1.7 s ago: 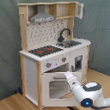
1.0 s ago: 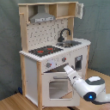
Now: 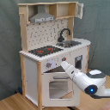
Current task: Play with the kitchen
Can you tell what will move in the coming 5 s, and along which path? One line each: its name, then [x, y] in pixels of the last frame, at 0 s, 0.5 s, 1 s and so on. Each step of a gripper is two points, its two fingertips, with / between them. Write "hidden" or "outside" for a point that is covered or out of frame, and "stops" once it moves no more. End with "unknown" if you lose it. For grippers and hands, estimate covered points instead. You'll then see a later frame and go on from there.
gripper: [64, 64]/[70, 70] [63, 62]/[70, 67] [61, 62]/[69, 65] [60, 62]/[69, 64] [60, 63]/[69, 63] [62, 64]/[71, 63] [66, 64]/[73, 62] [69, 63]/[76, 60] [72, 61]/[79, 58] [74, 59]/[81, 56] [75, 59]/[81, 56]

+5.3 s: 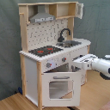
gripper: [73, 59]/[80, 56] [71, 58]/[77, 55] [69, 58]/[75, 55] [67, 58]/[73, 55] [65, 61]/[70, 58] [62, 61]/[67, 59] [60, 61]/[66, 59] [63, 60]/[63, 60] stops

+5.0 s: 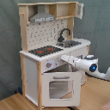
gripper: [63, 60]/[63, 60] [63, 60]/[63, 60] [63, 60]/[63, 60] [62, 59]/[64, 62] [63, 59]/[67, 65] [65, 55]/[68, 60] [66, 52]/[70, 57] [67, 50]/[71, 55] [68, 47]/[72, 51] [69, 45]/[73, 48] [70, 43]/[75, 46]

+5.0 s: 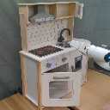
gripper: [70, 43]/[75, 46] [72, 39]/[78, 41] [75, 34]/[81, 37] [79, 28]/[86, 32] [84, 21]/[91, 26] [88, 16]/[94, 22] [91, 13]/[96, 20] [93, 11]/[98, 20] [96, 10]/[99, 19] [98, 9]/[100, 19] [102, 7]/[103, 17]

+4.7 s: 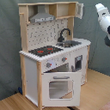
white toy microwave door: [80, 10] [80, 10] [80, 10] [80, 10] [80, 10] [80, 10] [80, 10] [79, 10] [76, 10] [73, 10] [70, 10]
gripper: [99, 9]/[101, 19] [102, 7]/[102, 17] [101, 7]/[101, 17] [99, 7]/[98, 17] [95, 8]/[94, 18] [91, 6]/[91, 16] [90, 10]/[90, 10] [86, 11]/[86, 11] [80, 12]/[80, 12] [75, 11]/[75, 11] [71, 10]/[71, 10]

